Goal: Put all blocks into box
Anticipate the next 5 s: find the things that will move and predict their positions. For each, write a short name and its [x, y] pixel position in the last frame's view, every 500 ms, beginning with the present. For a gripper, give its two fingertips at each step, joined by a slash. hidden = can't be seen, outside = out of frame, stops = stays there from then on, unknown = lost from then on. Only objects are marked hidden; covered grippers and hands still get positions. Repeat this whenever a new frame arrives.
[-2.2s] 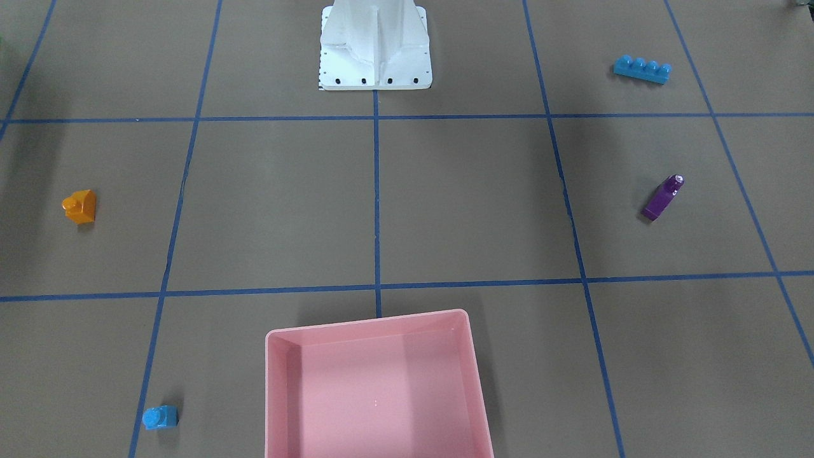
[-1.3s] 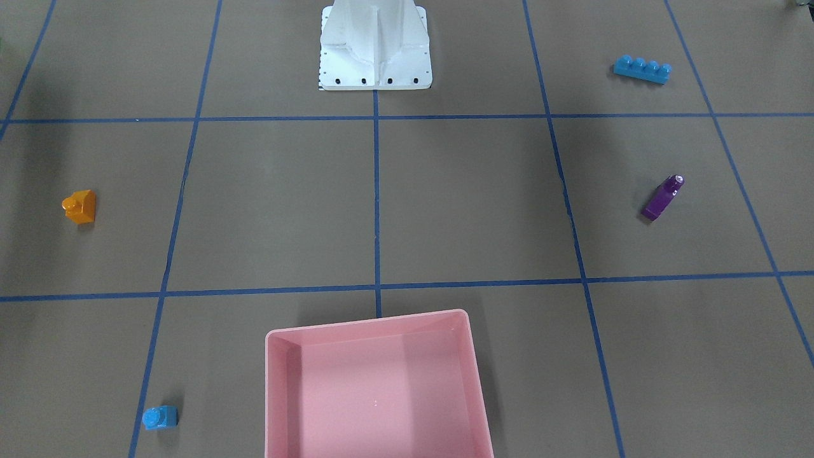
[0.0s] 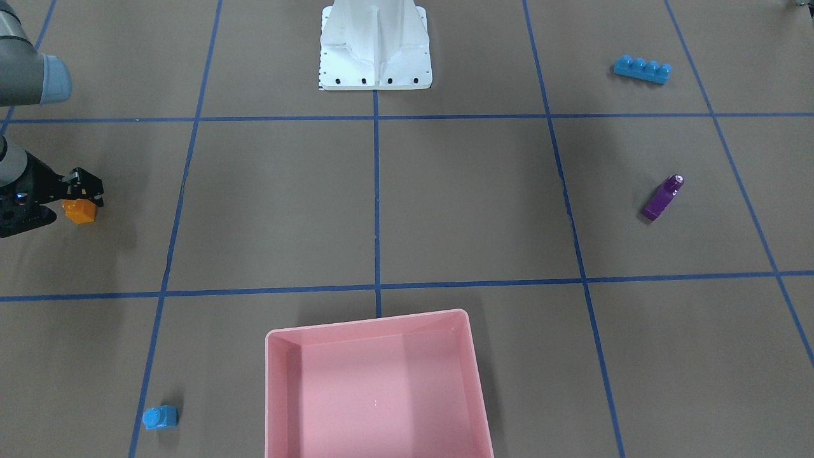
orange block: [79, 206] [79, 207] [79, 209] [116, 212] [155, 215] [219, 253] [288, 304] [316, 326] [344, 348] [366, 366] [368, 375]
robot's left gripper: outside outside outside outside/[784, 175] [774, 190]/[726, 172] [725, 190]/[682, 170] [700, 195]/[659, 177] [689, 200]/[650, 182] [686, 199]/[647, 182] [681, 199]/[649, 185] [673, 199]/[657, 192]
robot's right gripper: [101, 206]/[54, 221] [99, 206]/[57, 218] [93, 208]/[76, 213] [93, 196]/[73, 200] [140, 204]/[118, 206] [246, 241]/[222, 242] [312, 307]/[288, 308] [342, 347]/[318, 349] [373, 358]/[351, 360] [381, 352]/[348, 354] [401, 353]/[341, 358]

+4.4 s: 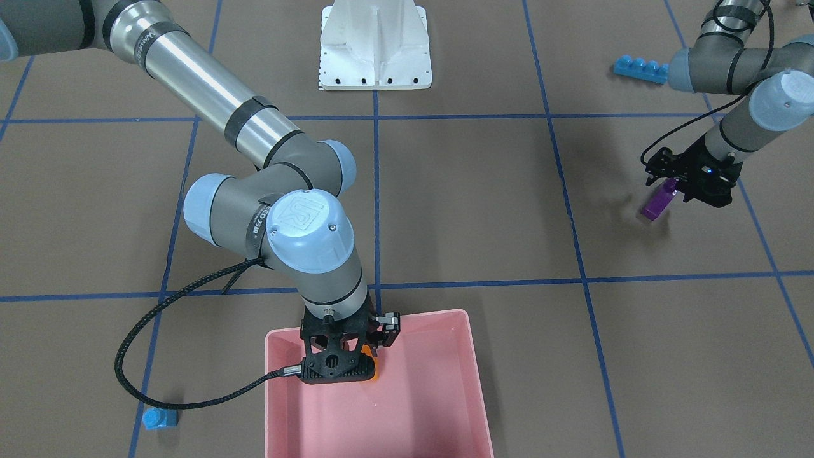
orange block: [365, 364] [368, 373] [370, 381] [373, 389] stops
purple block: [661, 198] [661, 195] [660, 191] [659, 187] [646, 187] [620, 215] [586, 274] [549, 340] [514, 389] [483, 414] [462, 419]
robot's left gripper: [684, 199]/[648, 183] [674, 199]/[656, 191] [670, 197]/[656, 190] [670, 182]/[655, 175] [656, 182]/[640, 177] [627, 205]/[610, 201] [592, 281]/[573, 280] [538, 357]/[515, 360] [507, 398]/[484, 402] [481, 401]/[458, 406] [469, 395]/[447, 399]
robot's right gripper: [377, 353]/[352, 354] [400, 351]/[343, 355] [385, 362]/[319, 366] [318, 354]/[241, 358] [195, 348]/[114, 365] [173, 363]/[99, 384] [163, 403]/[94, 425] [176, 415]/[112, 436] [197, 410]/[137, 428] [182, 417]/[130, 432] [166, 426]/[143, 431]

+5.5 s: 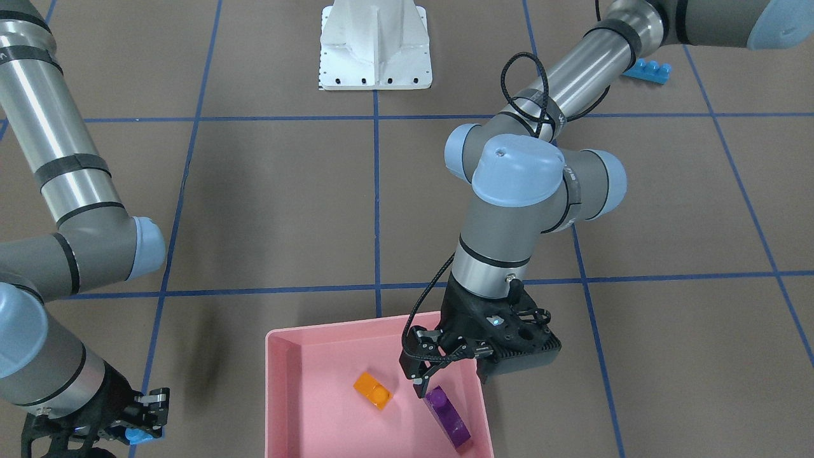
small blue block: [139, 431] [217, 413] [296, 394] hidden hidden [307, 415] stops
robot's left gripper: [478, 380]/[422, 392] [498, 352]/[437, 364] [598, 293]/[534, 298] [671, 220]/[614, 220] [713, 163]/[661, 162] [741, 122]/[696, 125] [748, 90]/[706, 94] [727, 76]/[695, 89] [677, 80]/[651, 98] [668, 74]/[643, 93] [670, 67]/[649, 90]
robot's right gripper: [158, 435]/[134, 442] [219, 434]/[193, 439] [320, 402]/[296, 406] [354, 389]/[331, 394] [364, 389]/[311, 399] [355, 372]/[291, 382] [309, 342]/[246, 350] [258, 329]/[197, 336] [142, 285]/[82, 295] [106, 240]/[43, 251] [100, 222]/[37, 233]

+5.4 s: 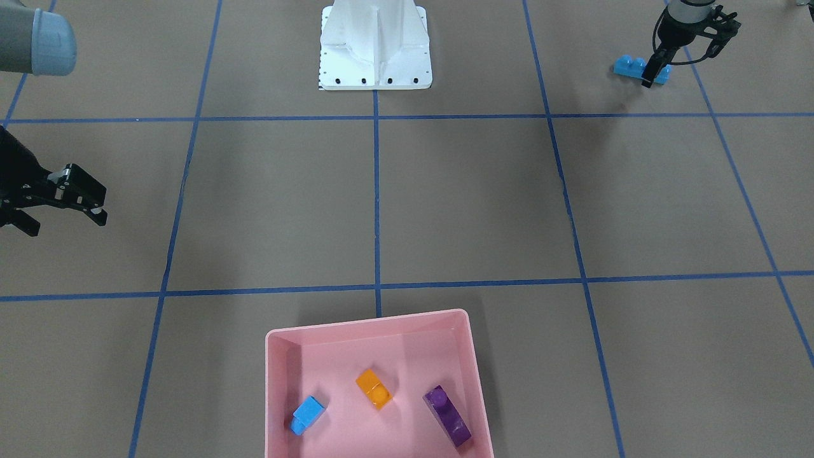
long blue four-stud block: [642, 70] [642, 70] [642, 70] [643, 69] [643, 67] [640, 62] [631, 48] [596, 48] [559, 49] [534, 60] [517, 78]
robot's left gripper: [664, 64]/[644, 87] [658, 61]/[639, 84] [661, 61]/[644, 83] [657, 60]/[641, 80] [652, 65]/[642, 80] [657, 64]/[651, 73] [640, 52]/[636, 61] [593, 48]/[590, 56] [555, 57]/[554, 63] [543, 64]/[541, 69] [523, 87]/[521, 93]
robot's right gripper: [102, 222]/[39, 232] [102, 222]/[39, 233] [99, 219]/[36, 231] [97, 216]/[34, 228] [97, 216]/[34, 228] [94, 210]/[32, 222] [78, 200]/[16, 212] [63, 200]/[1, 210] [9, 184]/outside outside outside

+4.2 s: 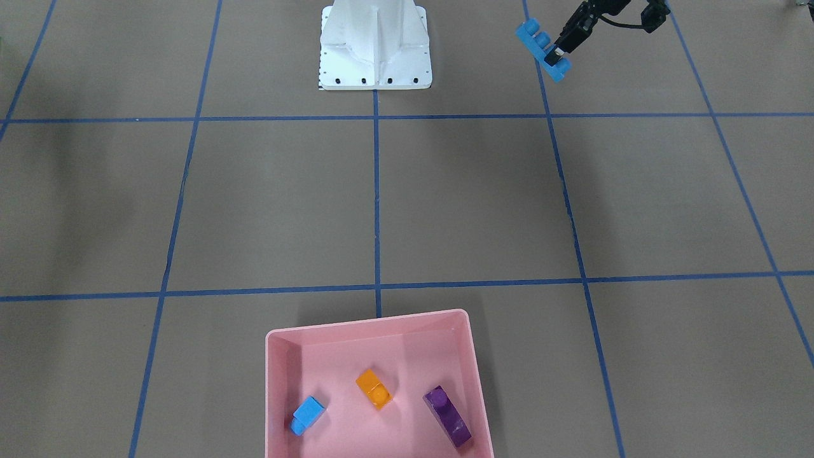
long blue four-stud block: [543, 50] [526, 68] [504, 90] [468, 120] [454, 133] [439, 146] [428, 156] [423, 168] [405, 212] [392, 298] [397, 368]
robot's left gripper: [548, 59]/[546, 65] [536, 72]/[534, 78] [512, 100]/[509, 106] [478, 130]/[473, 136] [445, 154]/[439, 161] [439, 162]/[433, 169] [440, 164]/[434, 171] [440, 167]/[434, 174] [419, 213]/[413, 222] [404, 293]/[399, 305] [436, 377]/[435, 392]

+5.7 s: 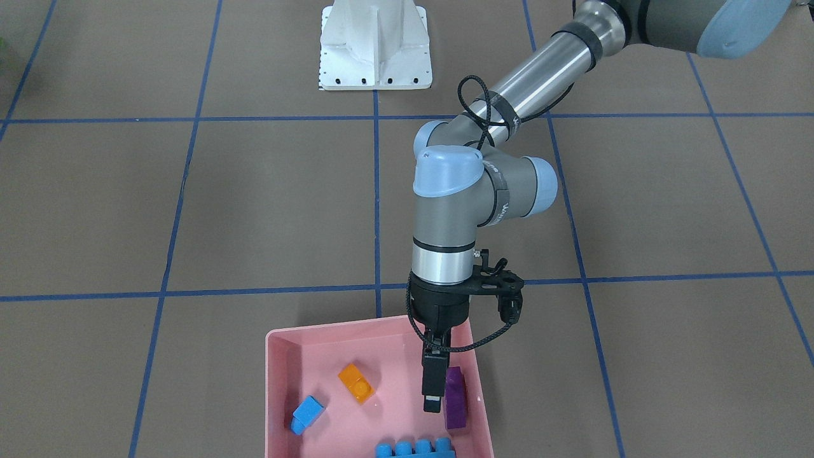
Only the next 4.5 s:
robot's left gripper: [435, 370]/[430, 409] [433, 368]/[427, 409] [433, 367]/[426, 408] [426, 361]/[419, 401] [419, 355]/[411, 394] [416, 352]/[407, 390] [413, 345]/[403, 382] [412, 341]/[402, 379] [411, 339]/[400, 377] [420, 330]/[408, 367]
robot's right gripper: outside outside [2, 54]/outside outside [2, 50]/outside [2, 48]/outside outside outside outside outside

